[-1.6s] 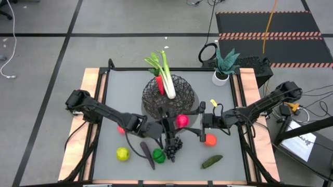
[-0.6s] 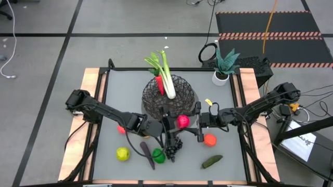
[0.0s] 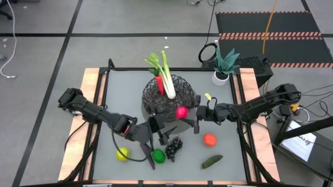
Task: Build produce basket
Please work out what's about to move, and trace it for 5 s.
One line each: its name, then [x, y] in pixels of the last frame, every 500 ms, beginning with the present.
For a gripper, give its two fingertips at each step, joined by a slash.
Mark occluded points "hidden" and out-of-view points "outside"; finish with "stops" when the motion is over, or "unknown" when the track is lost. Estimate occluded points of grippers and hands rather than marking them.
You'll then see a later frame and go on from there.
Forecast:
red-orange mango: [181, 113] [181, 106] [181, 100] [182, 94] [180, 100] stops
robot's left gripper: [171, 110]/[177, 126] [169, 115]/[175, 129] [169, 119]/[174, 133] [168, 122]/[174, 136] [167, 122]/[173, 136] [166, 121]/[172, 135] [149, 131]/[154, 143] [139, 142]/[144, 155] [127, 152]/[134, 162] [115, 149]/[126, 154] [117, 152]/[127, 157]
robot's right gripper: [179, 117]/[180, 107] [176, 93]/[180, 86] [176, 88]/[181, 83] [176, 87]/[182, 81] [175, 90]/[180, 83] [181, 99]/[184, 91] [186, 104]/[188, 94] [187, 108]/[188, 97] stops

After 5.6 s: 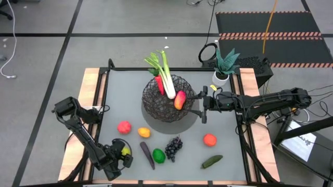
yellow-green pear: [124, 152] [129, 151] [134, 146] [142, 133] [147, 115] [152, 99] [153, 92] [154, 94] [157, 96] [160, 99] [161, 103]
robot's left gripper: [120, 152]/[130, 157] [123, 151]/[130, 156] [133, 148]/[140, 154] [144, 131]/[148, 140] [150, 108]/[155, 118] [153, 92]/[158, 103] [153, 87]/[159, 97] [155, 91]/[162, 97] [157, 94]/[163, 102] [159, 96]/[165, 103] [158, 97]/[164, 104]
robot's right gripper: [187, 109]/[188, 98] [187, 109]/[188, 98] [187, 109]/[188, 98] [187, 109]/[188, 98] [187, 109]/[188, 98] [187, 111]/[188, 101] [188, 118]/[188, 108] stops

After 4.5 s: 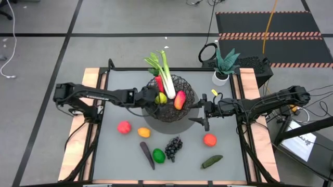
yellow-green pear: [160, 99] [161, 103] [169, 108] [176, 110] stops
round orange fruit: [210, 140] [210, 140] [210, 140] [210, 140] [210, 140] [210, 140] [210, 139] [209, 138] [205, 133] [201, 127] [198, 125]
robot's left gripper: [159, 96]/[165, 104] [158, 97]/[164, 104] [157, 96]/[164, 104] [156, 98]/[161, 106] [152, 107]/[154, 116] [152, 107]/[156, 114] [153, 107]/[157, 114] stops
robot's right gripper: [188, 118]/[188, 108] [188, 118]/[188, 108] [188, 118]/[188, 108] [190, 122]/[190, 112] [201, 141]/[200, 131] [209, 144]/[209, 132] [208, 145]/[210, 133] [208, 145]/[208, 135] [203, 150]/[200, 138] [203, 138]/[199, 124] [198, 128]/[195, 115]

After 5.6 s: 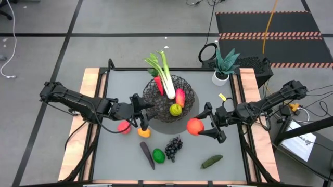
round orange fruit: [195, 127] [195, 126] [195, 125] [193, 121] [182, 103] [173, 97] [166, 96] [159, 97] [157, 100] stops
robot's left gripper: [155, 106]/[158, 113] [155, 108]/[158, 116] [157, 113]/[160, 121] [157, 116]/[160, 124] [157, 118]/[160, 127] [158, 118]/[160, 126] [158, 118]/[161, 126] [152, 116]/[155, 125] [132, 117]/[138, 123] [122, 123]/[133, 129] [119, 124]/[130, 128]
robot's right gripper: [198, 132]/[193, 119] [198, 133]/[194, 119] [197, 133]/[194, 118] [196, 127]/[192, 113] [181, 106]/[184, 95] [171, 100]/[174, 91] [168, 102]/[171, 92] [173, 106]/[174, 95] [184, 114]/[182, 101] [188, 119]/[186, 107] [187, 119]/[185, 107]

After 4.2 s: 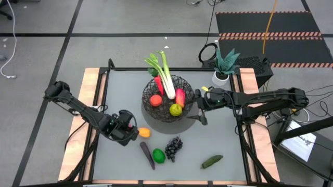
pink-red pomegranate: [124, 127] [124, 127] [124, 127] [126, 127] [134, 122] [143, 118] [150, 115] [156, 109] [162, 101] [157, 110] [162, 112]
robot's left gripper: [130, 123]/[137, 128] [120, 123]/[131, 128] [119, 124]/[130, 128] [122, 125]/[131, 129] [135, 118]/[143, 126] [142, 110]/[147, 122] [152, 111]/[154, 124] [155, 96]/[161, 108] [162, 95]/[168, 105] [163, 97]/[169, 108] [161, 99]/[167, 110]
robot's right gripper: [186, 117]/[184, 104] [187, 119]/[185, 107] [187, 119]/[185, 107] [187, 119]/[185, 107] [187, 119]/[185, 106] [187, 119]/[185, 106] [187, 119]/[185, 106] [187, 119]/[185, 106] [187, 119]/[185, 106] [187, 118]/[185, 106] [192, 126]/[191, 114]

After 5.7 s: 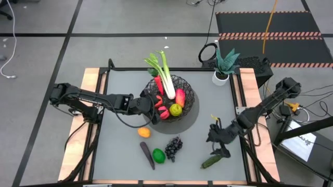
dark green cucumber: [212, 162] [212, 162] [212, 162] [206, 161] [199, 153] [193, 141] [192, 144] [192, 146] [192, 142] [190, 133] [189, 130]
robot's left gripper: [161, 100]/[166, 110] [161, 107]/[166, 116] [160, 110]/[165, 120] [160, 113]/[165, 123] stops
robot's right gripper: [211, 154]/[207, 142] [211, 165]/[208, 154] [210, 167]/[207, 159] [205, 165]/[204, 162] [192, 154]/[190, 149] [193, 144]/[190, 139] [194, 147]/[191, 141] [193, 148]/[190, 143] [191, 145]/[189, 139] [188, 134]/[187, 129] [185, 118]/[185, 114]

